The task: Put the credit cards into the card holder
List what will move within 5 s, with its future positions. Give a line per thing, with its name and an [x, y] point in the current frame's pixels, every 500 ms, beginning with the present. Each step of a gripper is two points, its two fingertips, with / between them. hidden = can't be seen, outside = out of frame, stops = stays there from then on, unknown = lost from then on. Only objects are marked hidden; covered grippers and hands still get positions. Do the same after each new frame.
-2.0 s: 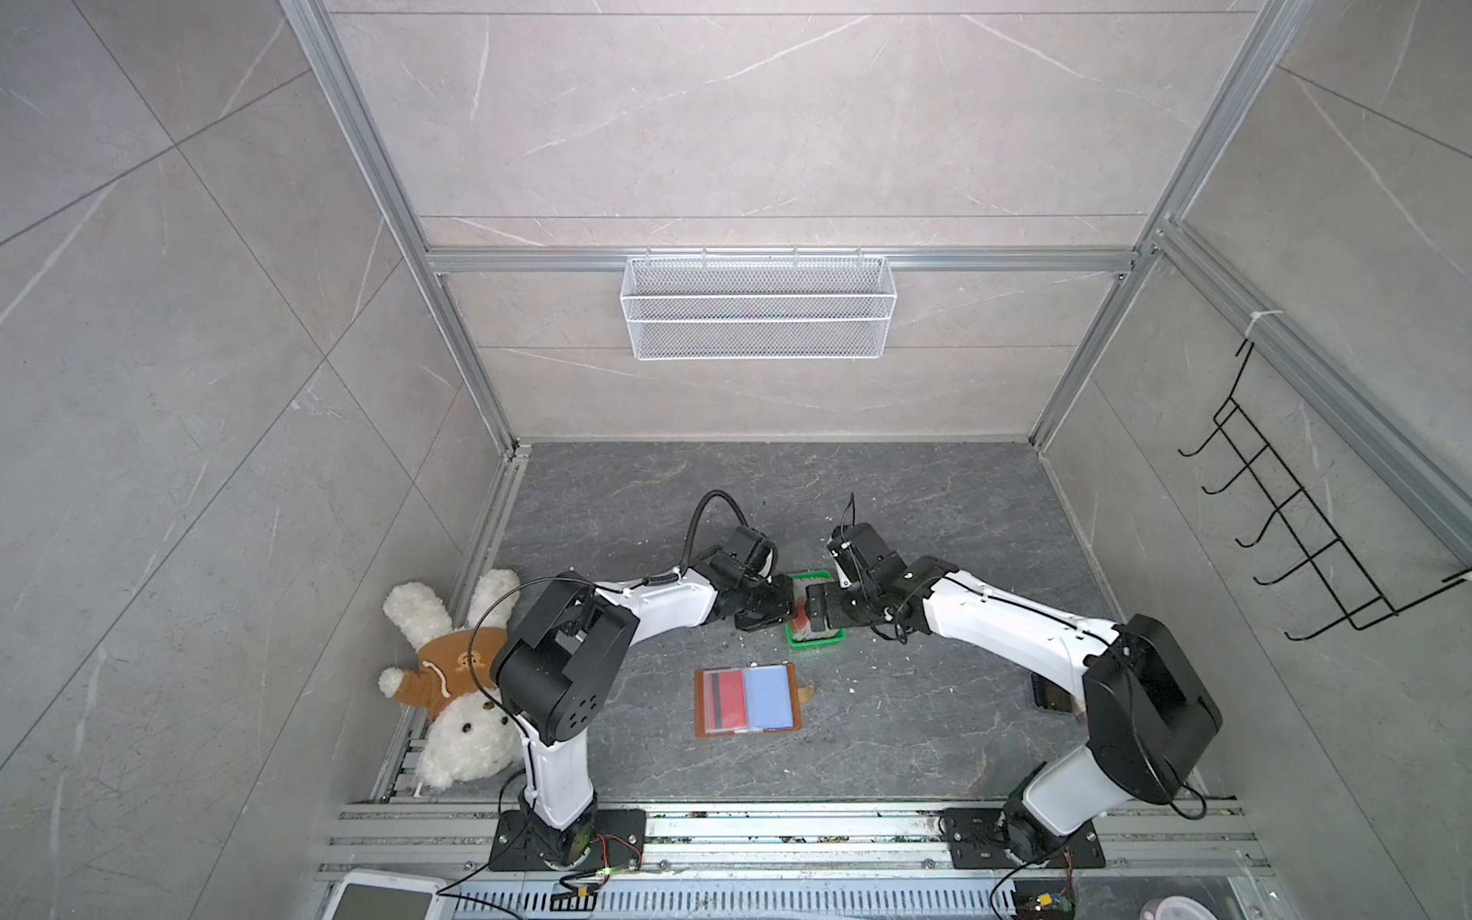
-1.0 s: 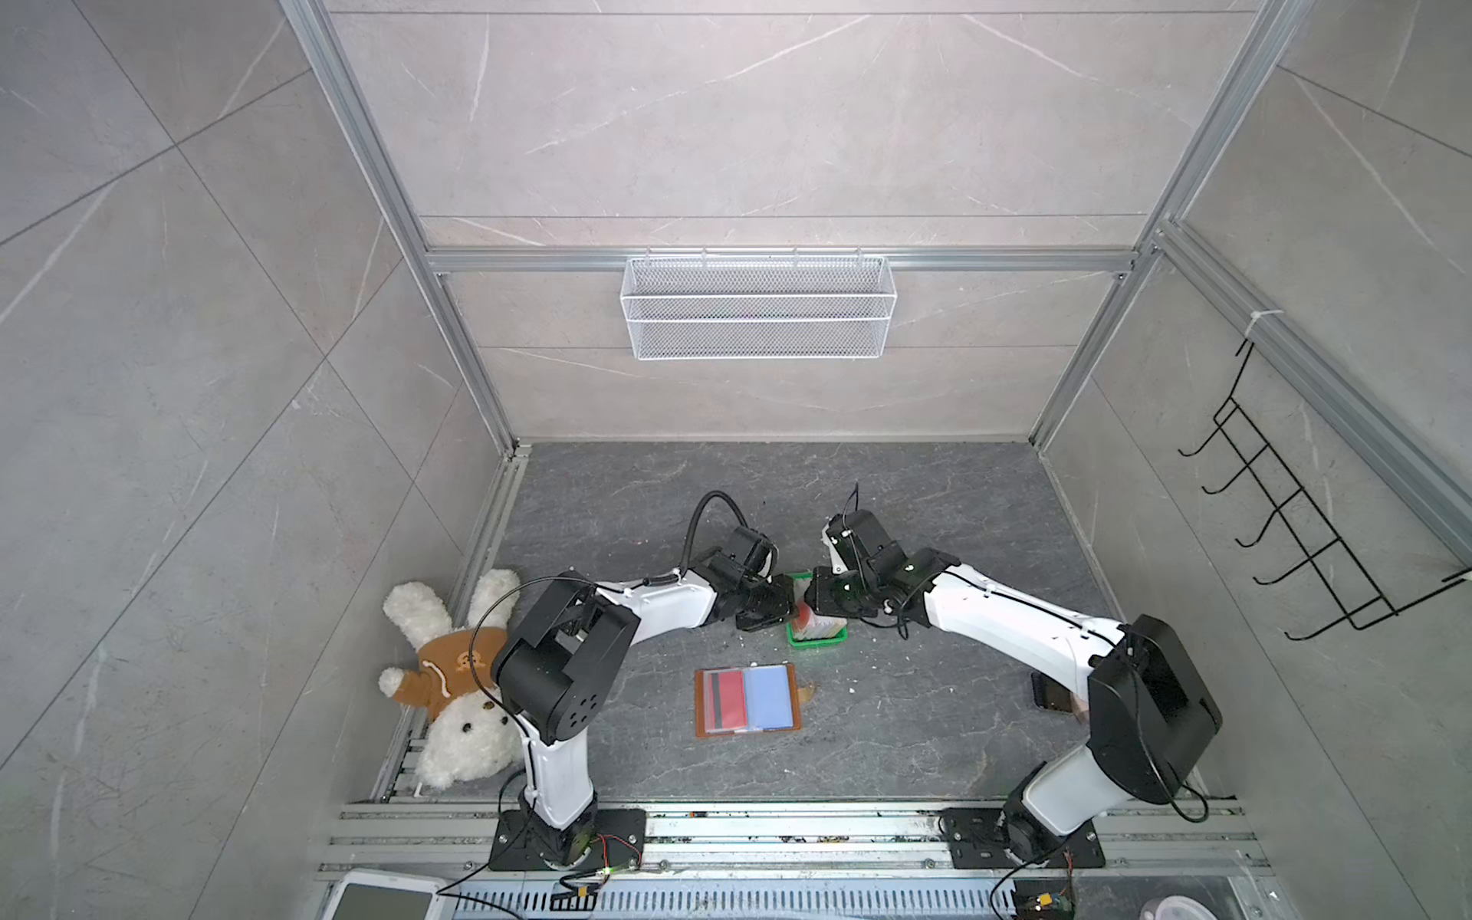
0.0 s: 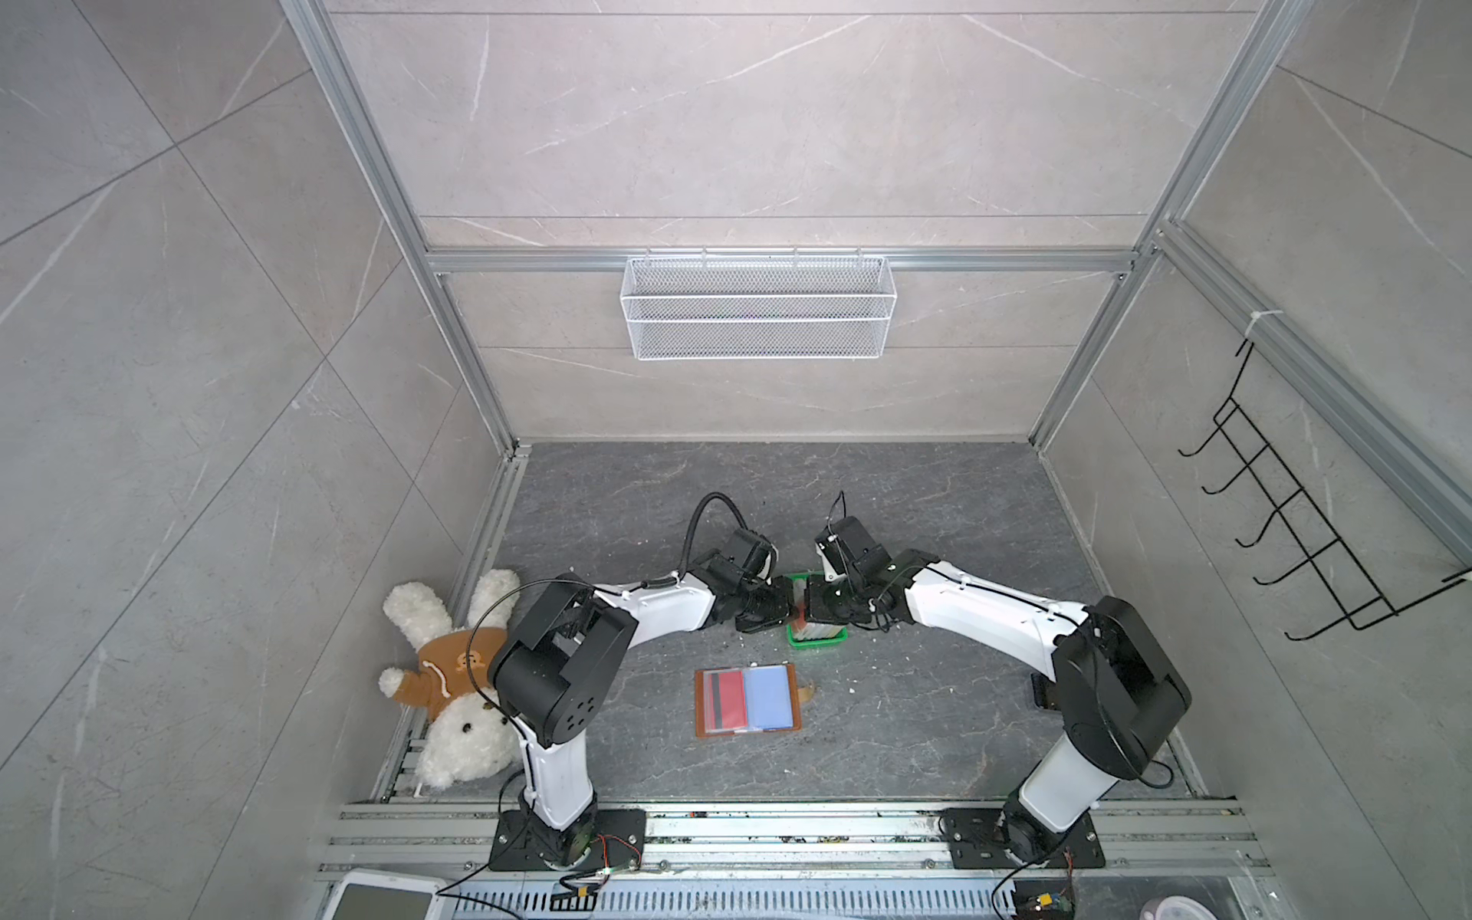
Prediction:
red and white credit card: [817, 607] [815, 607] [815, 606] [817, 602] [814, 594] [808, 591] [806, 597] [800, 596] [800, 599] [797, 608] [779, 632]
left gripper: [796, 603]/[794, 612] [789, 616]/[784, 630] [787, 627]/[783, 640] [791, 621]/[787, 634] [785, 611]/[781, 627] [788, 604]/[783, 620] [793, 597]/[786, 613] [798, 598]/[796, 607] [798, 601]/[796, 608] [795, 610]/[792, 617] [777, 634]/[775, 641]
right gripper: [810, 584]/[812, 616] [826, 601]/[827, 623] [837, 614]/[839, 624] [838, 611]/[840, 618] [832, 605]/[834, 612] [827, 605]/[829, 612] [824, 611]/[826, 618] [819, 612]/[821, 620] [821, 613]/[821, 625] [821, 624]/[821, 636] [820, 652]/[823, 667]

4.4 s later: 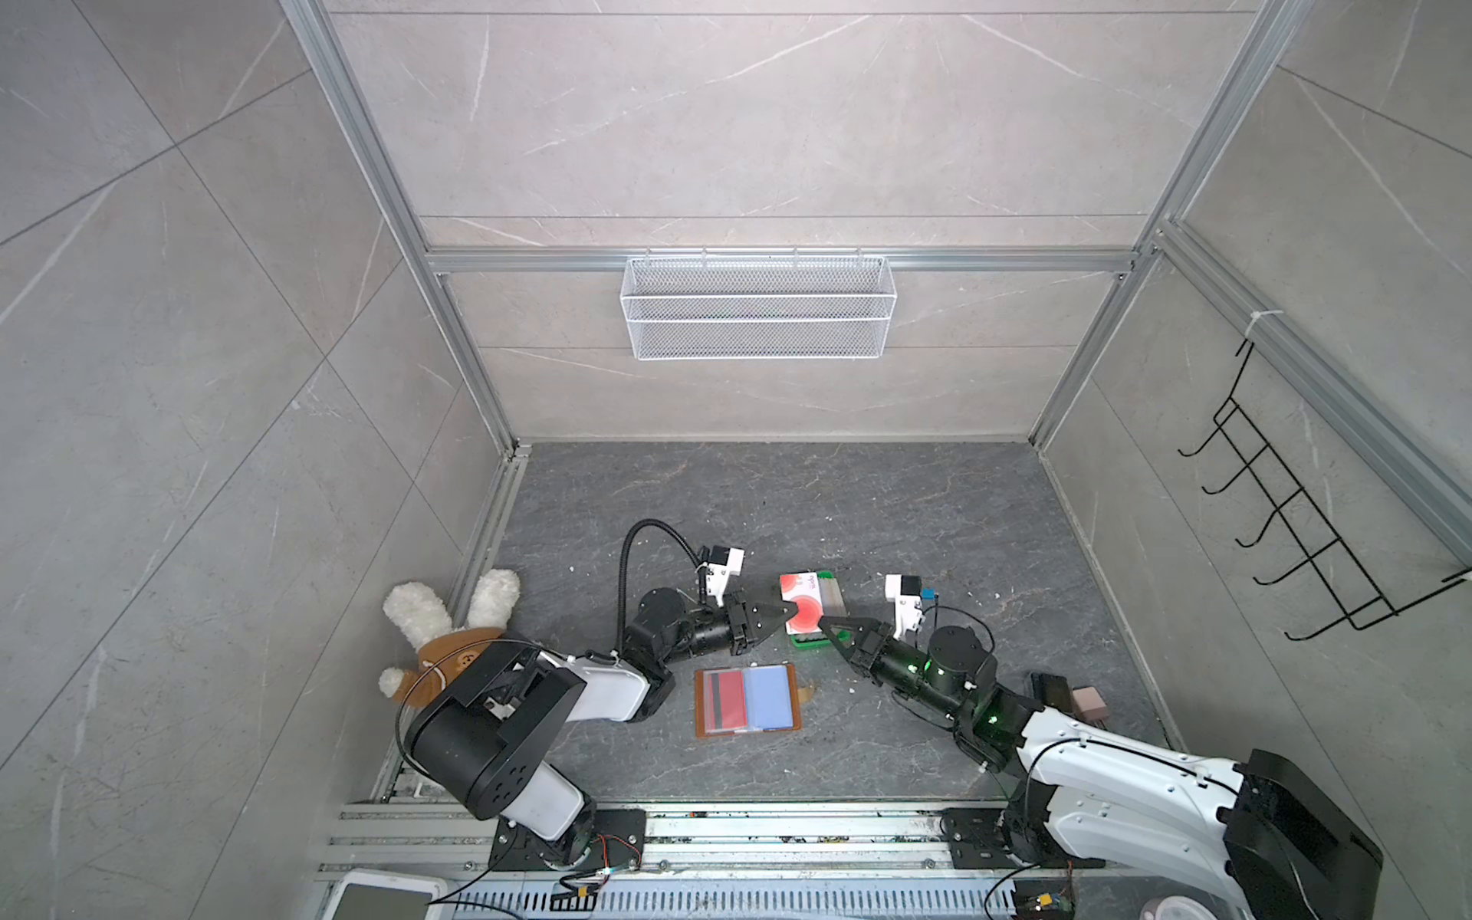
red and white credit card: [800, 603] [782, 627] [764, 652] [748, 672] [739, 675] [733, 684] stops
left gripper: [798, 605]/[796, 612] [781, 630]/[779, 636] [764, 654]/[761, 661] [748, 674]/[746, 681] [739, 678]/[737, 684] stops
right gripper: [821, 619]/[821, 630] [820, 647]/[823, 661] [820, 675]/[824, 691] [814, 698]/[821, 717] [799, 701]/[805, 722] stops

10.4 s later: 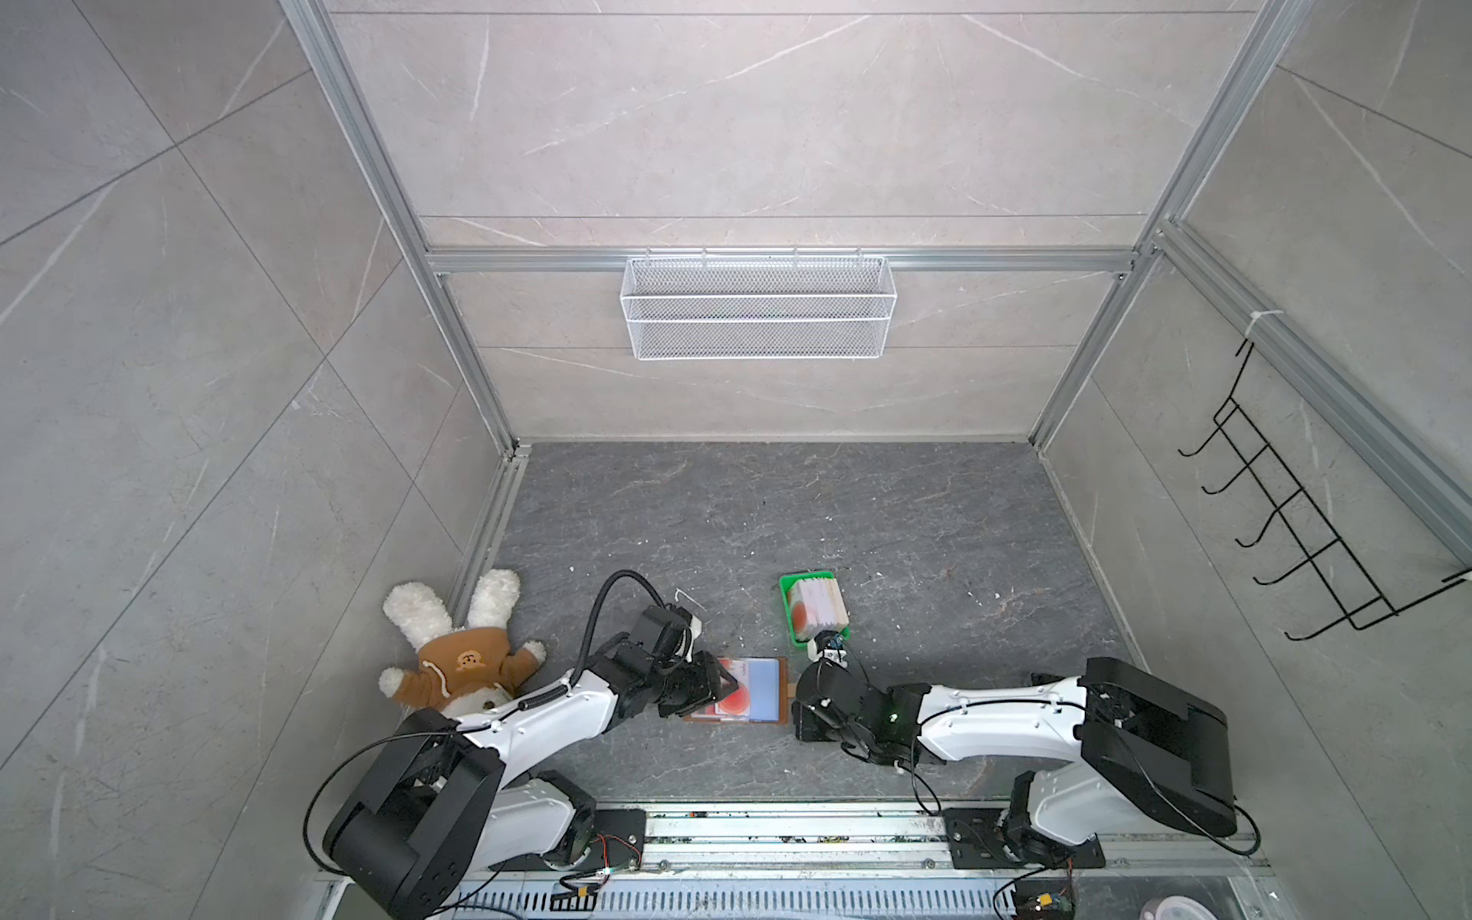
red and white credit card: [731, 688] [734, 688] [738, 688] [741, 688] [744, 688] [745, 688] [747, 688] [751, 688] [756, 688] [765, 690] [770, 692]

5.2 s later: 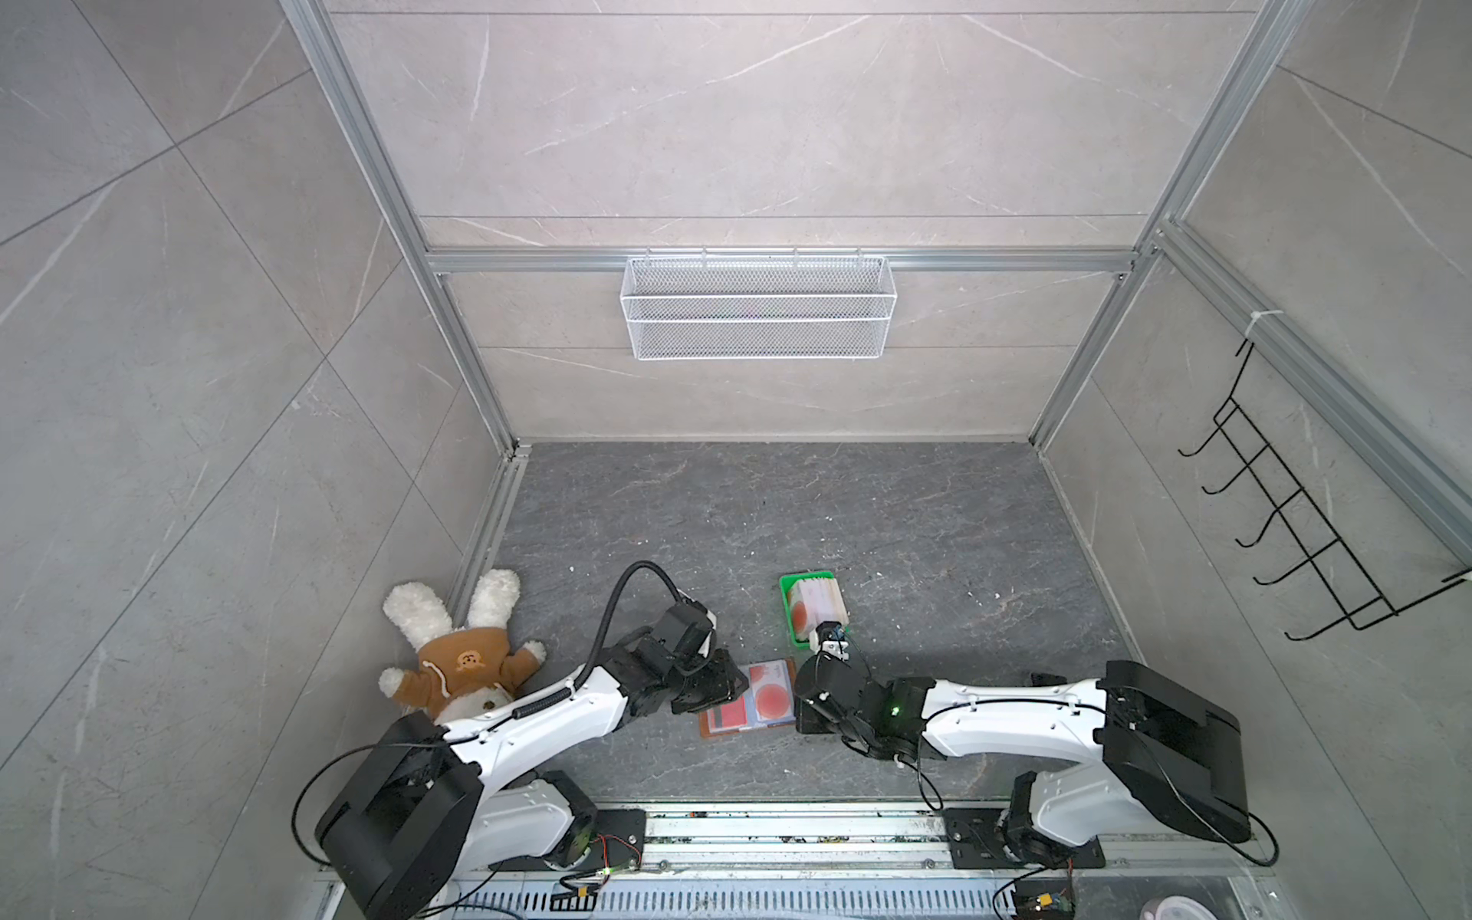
brown card holder: [750, 697] [750, 697] [752, 695] [760, 689] [772, 682] stops
left gripper: [750, 681]/[741, 695] [718, 699]/[711, 711] [722, 698]/[714, 709] [743, 684]/[734, 696] [772, 676]/[762, 690] [790, 688]/[779, 701] [796, 697]/[787, 708] [798, 697]/[789, 708] [800, 705]/[790, 716] stops
right gripper: [796, 695]/[798, 720] [794, 697]/[796, 722] [794, 697]/[796, 722] [793, 696]/[795, 722] [797, 692]/[800, 717] [812, 683]/[816, 702] [820, 671]/[825, 687] stops

